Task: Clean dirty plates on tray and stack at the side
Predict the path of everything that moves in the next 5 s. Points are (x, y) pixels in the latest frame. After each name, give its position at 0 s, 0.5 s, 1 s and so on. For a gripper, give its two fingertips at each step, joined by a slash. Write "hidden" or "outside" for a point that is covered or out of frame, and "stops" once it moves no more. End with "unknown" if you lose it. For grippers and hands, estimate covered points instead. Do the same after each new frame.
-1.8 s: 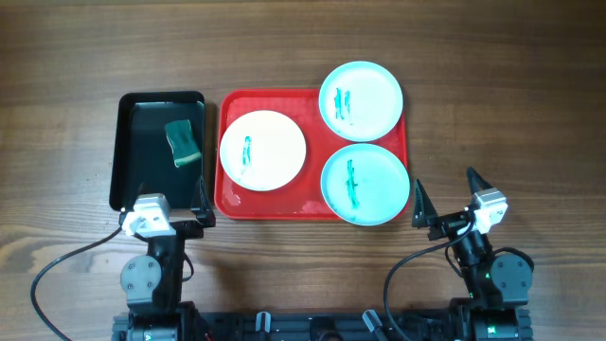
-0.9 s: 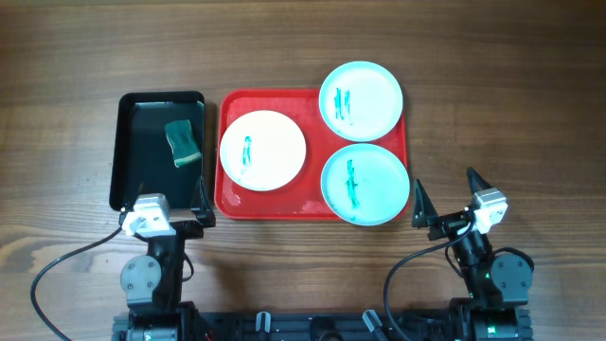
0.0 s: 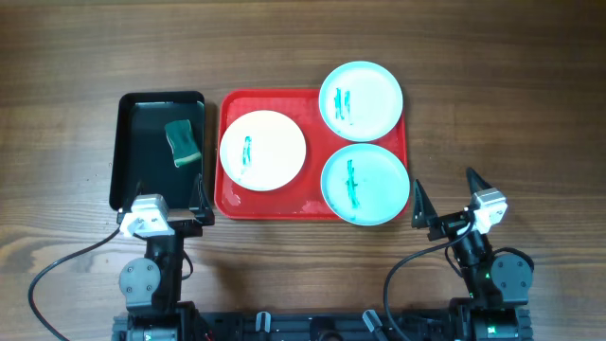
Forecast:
robot's left gripper: (144, 180)/(195, 174) (130, 173)/(185, 166) (115, 138)/(172, 125) (149, 133)/(197, 118) (123, 137)/(167, 113) (115, 132)/(154, 110) (134, 135)/(156, 121) (166, 143)/(182, 137) (176, 141)/(187, 138) (184, 144)/(190, 143) (186, 150)/(186, 150)
robot's right gripper: (417, 180)/(466, 168) (404, 183)/(451, 162) (407, 140)/(454, 121) (383, 85)/(418, 84) (298, 119)/(324, 116) (297, 143)/(306, 143) (301, 142)/(301, 142) stops

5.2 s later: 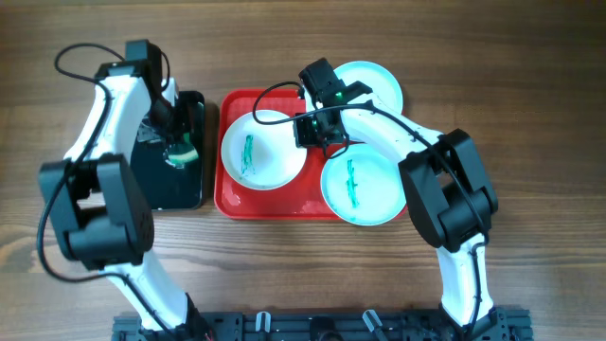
white plate: (264, 150) (262, 152) (262, 152) (262, 152) (260, 155) (259, 151) (261, 155) (260, 153) (260, 160) stops
green sponge: (180, 146) (211, 131) (230, 140) (243, 147) (256, 167) (235, 152) (269, 158) (259, 145) (253, 156) (243, 134) (196, 120)
robot's left gripper: (182, 141)/(182, 141) (218, 124)/(219, 124) (241, 139)/(241, 139) (249, 146)/(249, 146) (255, 166)/(255, 166) (232, 151)/(232, 151) (279, 153)/(279, 153) (263, 141)/(263, 141) (243, 158)/(243, 158) (259, 149)/(259, 149) (190, 110)/(190, 110)
robot's right gripper: (301, 142)/(301, 142) (300, 145)/(300, 145) (300, 147)/(300, 147) (299, 147)/(300, 147) (298, 148)/(298, 148) (297, 149)/(297, 149) (299, 150)/(299, 151) (297, 151)/(298, 151) (296, 154)/(297, 154) stops

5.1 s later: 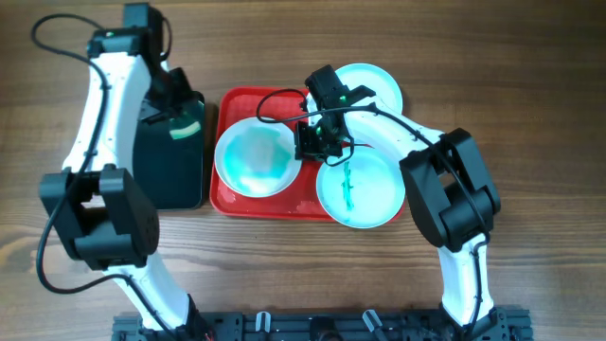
white plate: (258, 157) (289, 134) (298, 117) (292, 113) (279, 131) (294, 116) (419, 106) (448, 140) stops
light blue plate: (361, 187) (361, 187) (361, 187) (361, 187) (361, 187) (361, 187) (361, 187) (361, 187) (352, 186) (329, 185) (306, 184)
green sponge: (183, 122) (173, 129) (171, 131) (171, 130) (171, 130) (171, 130) (187, 128) (204, 127) stops
robot's left gripper: (179, 115)/(179, 115) (166, 122)/(166, 122) (167, 123)/(167, 123) (167, 122)/(167, 122) (167, 121)/(167, 121) (167, 121)/(167, 121) (189, 122)/(189, 122) (203, 120)/(203, 120) stops
robot's right gripper: (297, 158)/(297, 158) (330, 128)/(330, 128) (329, 114)/(330, 114) (323, 98)/(323, 98) (310, 125)/(310, 125) (344, 111)/(344, 111) (486, 128)/(487, 128) (485, 166)/(493, 172) (409, 175)/(419, 180) (395, 193)/(398, 194) (346, 172)/(346, 172)

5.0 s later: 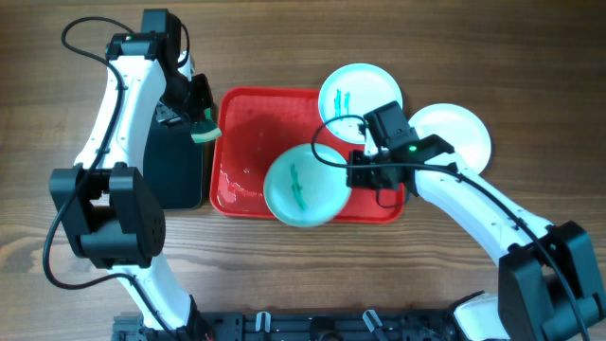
light blue plate: (308, 185) (281, 170) (274, 161) (274, 164) (273, 166) (268, 168) (272, 169) (269, 168) (267, 173) (264, 168) (261, 168)
green sponge: (204, 126) (204, 126) (229, 135) (248, 154) (249, 162) (249, 173) (276, 178) (277, 155) (264, 178) (263, 187) (250, 182)
robot's left gripper: (202, 118)/(203, 118) (202, 118)/(202, 118) (239, 127)/(239, 127) (250, 149)/(250, 149) (266, 154)/(266, 154) (248, 169)/(248, 169) (279, 175)/(279, 175) (269, 153)/(269, 153) (264, 173)/(264, 173) (274, 181)/(274, 181) (250, 165)/(250, 165)
robot's right gripper: (349, 175)/(349, 175) (315, 169)/(321, 170) (313, 162)/(314, 162) (313, 164)/(313, 164) (313, 161)/(313, 161) (307, 163)/(308, 163) (311, 161)/(311, 161) (308, 162)/(308, 162) (306, 164)/(306, 164) (302, 168)/(302, 168) (299, 166)/(300, 166)

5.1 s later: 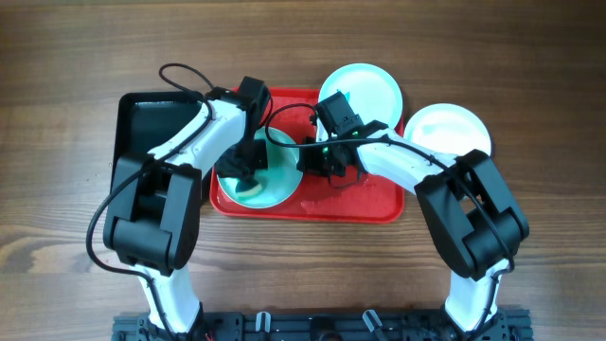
light blue plate: (260, 168) (262, 164) (277, 157) (319, 141) (340, 133) (370, 133) (436, 124) (447, 142) stops
light blue plate: (361, 103) (361, 103) (361, 103) (361, 103) (361, 103) (361, 103) (361, 103) (361, 103) (353, 110) (335, 127) (316, 143)
green sponge: (247, 181) (248, 161) (240, 135) (232, 113) (237, 114) stops
robot's left gripper: (245, 177)/(245, 177) (274, 154)/(275, 154) (241, 104)/(241, 104) (229, 103)/(229, 103) (233, 105)/(233, 105) stops
robot's right gripper: (298, 167)/(299, 168) (300, 166)/(301, 166) (303, 168)/(303, 168) (370, 140)/(370, 140) (376, 122)/(377, 122) (382, 138)/(382, 138) (497, 153)/(497, 154) (453, 138)/(468, 148) (387, 129)/(395, 135) (360, 152)/(361, 153) (337, 134)/(354, 134)

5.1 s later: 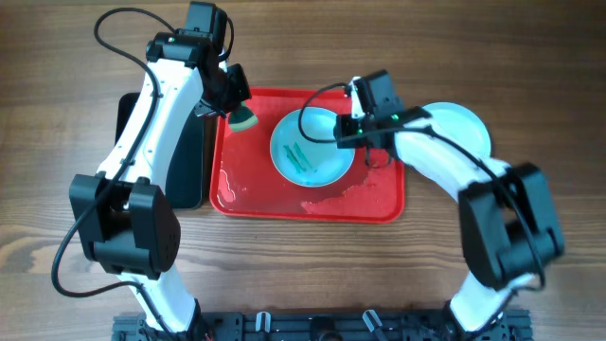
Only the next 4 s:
light blue plate: (312, 147) (304, 144) (297, 146) (294, 149) (293, 147) (292, 145) (291, 147) (290, 156) (290, 158)
green sponge: (241, 115) (245, 120) (263, 138) (288, 156) (292, 154) (287, 145) (286, 141) (289, 151) (286, 156)
robot's left gripper: (236, 105)/(237, 105) (238, 106)/(238, 106) (266, 138)/(266, 138) (298, 154)/(298, 154) (257, 148)/(257, 148) (302, 158)/(302, 158) (277, 129)/(277, 129) (289, 163)/(289, 163) (277, 141)/(277, 141)
robot's right gripper: (335, 133)/(352, 131) (341, 142)/(342, 142) (333, 151)/(333, 151) (333, 152)/(333, 152) (328, 152)/(329, 152) (330, 152)/(330, 152) (331, 154)/(331, 155) stops

